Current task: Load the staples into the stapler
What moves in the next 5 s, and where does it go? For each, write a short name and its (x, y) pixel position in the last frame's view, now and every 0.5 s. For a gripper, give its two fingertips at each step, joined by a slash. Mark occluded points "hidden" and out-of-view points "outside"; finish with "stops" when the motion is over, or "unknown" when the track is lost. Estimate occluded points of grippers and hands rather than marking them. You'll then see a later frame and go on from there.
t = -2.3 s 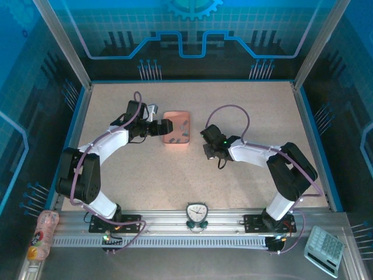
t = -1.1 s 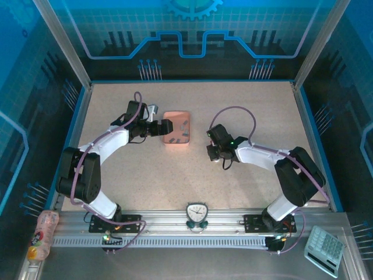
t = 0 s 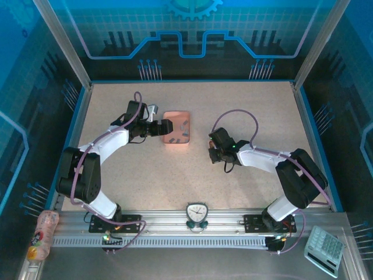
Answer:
robot's left gripper: (156, 131)/(171, 128) (156, 131)/(171, 128) (156, 131)/(171, 128) (156, 131)/(171, 128) (156, 131)/(171, 128) (156, 131)/(171, 128) (156, 131)/(171, 128) (160, 129)/(173, 127) (179, 126)/(186, 138) (193, 137)/(195, 154) (199, 136)/(201, 150)
robot's right gripper: (215, 153)/(217, 152) (215, 153)/(217, 153) (217, 155)/(218, 155) (216, 155)/(220, 154) (213, 154)/(217, 154) (214, 156)/(216, 155) (214, 155)/(214, 155) (212, 151)/(212, 150) (208, 144)/(208, 144) (205, 140)/(205, 140) (204, 140)/(204, 140)

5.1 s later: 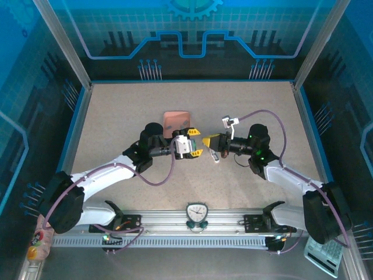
small gray staple strip: (202, 139) (202, 140) (202, 140) (202, 140) hidden hidden hidden hidden (191, 185) hidden hidden
robot's left gripper: (200, 135)/(202, 150) (202, 135)/(203, 148) (203, 137)/(205, 148) (204, 138)/(205, 147) (200, 144)/(201, 151) (197, 162)/(197, 169) (198, 173)/(199, 180) (200, 173)/(201, 181) (186, 175)/(193, 182) (185, 180)/(191, 186) (187, 182)/(192, 187)
robot's right gripper: (204, 140)/(204, 140) (204, 140)/(204, 140) (204, 141)/(204, 141) (204, 141)/(204, 141) (212, 142)/(213, 141) (229, 148)/(233, 149) (235, 150)/(239, 151) (235, 153)/(239, 154) stops

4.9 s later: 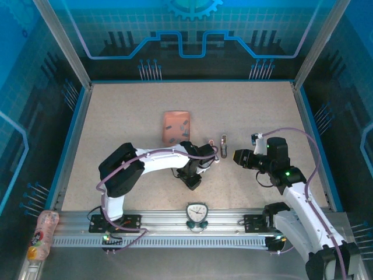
small gray staple strip: hidden hidden hidden hidden (202, 159) (208, 156) (209, 156) (208, 157) (208, 157) (207, 158) (210, 156)
robot's left gripper: (186, 182)/(191, 187) (188, 184)/(191, 188) (188, 184)/(190, 186) (189, 181)/(191, 183) (197, 166)/(199, 167) (207, 158)/(207, 159) (207, 159)/(207, 161) (207, 159)/(207, 161) (207, 161)/(207, 163) (206, 161)/(206, 163) (205, 157)/(205, 168)
robot's right gripper: (233, 154)/(237, 155) (233, 154)/(237, 155) (233, 154)/(237, 155) (234, 152)/(239, 153) (229, 146)/(236, 143) (222, 154)/(226, 145) (213, 164)/(214, 153) (210, 162)/(211, 152) (209, 161)/(209, 153) stops

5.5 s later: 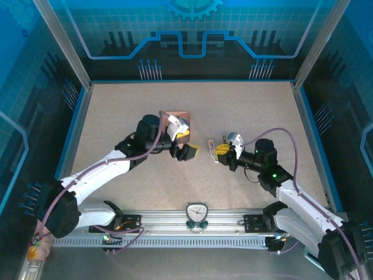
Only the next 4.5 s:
robot's left gripper: (189, 133)/(198, 148) (169, 129)/(184, 135) (165, 133)/(181, 136) stops

